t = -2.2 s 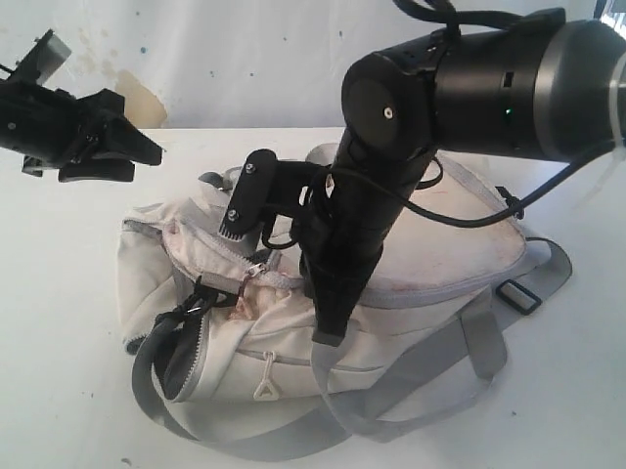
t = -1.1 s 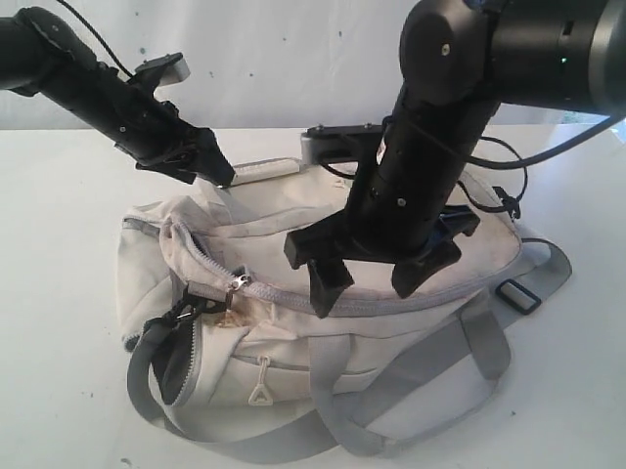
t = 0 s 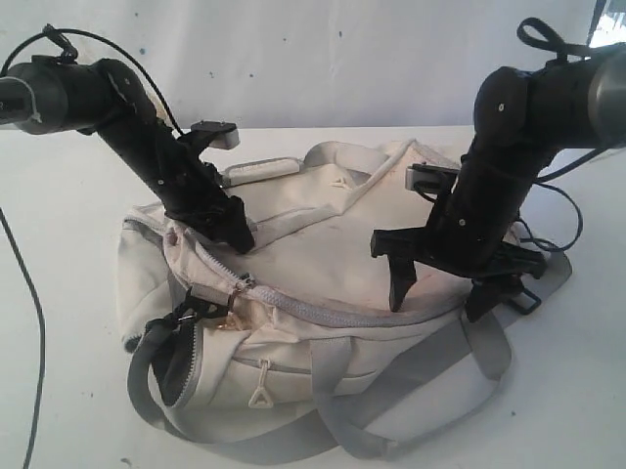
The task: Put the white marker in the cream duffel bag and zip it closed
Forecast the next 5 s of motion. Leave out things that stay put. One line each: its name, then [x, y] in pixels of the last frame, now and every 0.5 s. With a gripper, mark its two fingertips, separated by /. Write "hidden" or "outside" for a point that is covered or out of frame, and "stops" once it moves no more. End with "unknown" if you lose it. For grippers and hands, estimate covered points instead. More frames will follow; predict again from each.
cream duffel bag: [325, 291] [322, 286] [305, 244] [294, 243] [302, 257] [302, 257] [302, 257] [303, 256] [304, 254] stops
robot's left gripper: [216, 238]/[251, 254] [241, 240]/[241, 240] [214, 169]/[214, 168] [182, 195]/[182, 194] [155, 183]/[157, 178] [187, 232]/[213, 209] [204, 236]/[242, 206] [222, 252]/[260, 226] [260, 229]/[261, 229] [230, 181]/[230, 180] [201, 199]/[201, 199]
robot's right gripper: [390, 309]/[459, 319] [417, 288]/[422, 289] [413, 201]/[417, 200] [405, 174]/[409, 173] [390, 169]/[439, 163] [398, 234]/[455, 242] [355, 239]/[405, 258] [352, 251]/[400, 269] [375, 247]/[381, 249] [378, 242]/[382, 243] [385, 247]/[389, 248]

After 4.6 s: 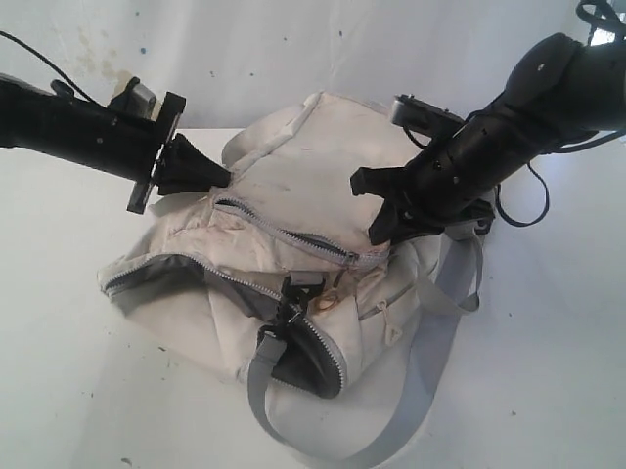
robot's left gripper: [226, 185]/[227, 184] [200, 195]/[200, 195] [223, 167]/[223, 167] [307, 290]/[307, 290] [316, 298]/[360, 312] [319, 301]/[362, 312] [325, 299]/[356, 304] [336, 272]/[356, 278] [347, 313]/[347, 313] [314, 249]/[314, 249] [259, 243]/[259, 243]
robot's right gripper: [377, 241]/[381, 242] [386, 247]/[390, 248] [369, 238]/[373, 239] [365, 243]/[369, 244] [365, 243]/[369, 244] [363, 242]/[367, 243] [360, 241]/[364, 243] [360, 242]/[364, 244] [363, 251]/[367, 252] [362, 254]/[366, 255] [370, 254]/[373, 255]

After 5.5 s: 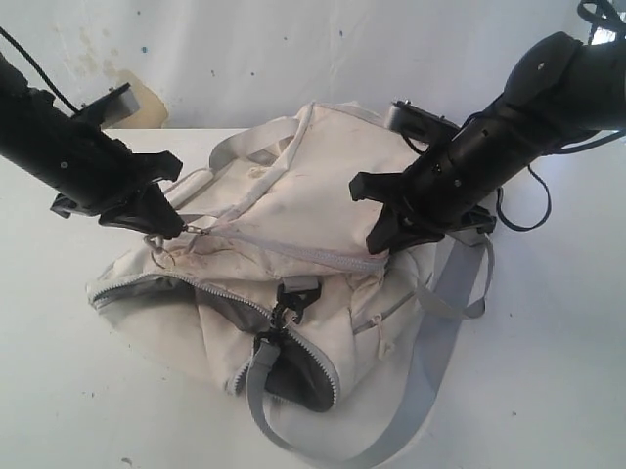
robot's left gripper: [175, 233]/[175, 233] [151, 234]/[187, 234] [76, 198]/[97, 200] [20, 245]/[21, 245] outside outside outside outside outside outside outside
robot's right gripper: [374, 250]/[378, 251] [371, 243]/[394, 246] [392, 210]/[434, 212] [514, 279]/[514, 279] [575, 286]/[575, 286] [604, 230]/[604, 230] outside outside outside outside outside

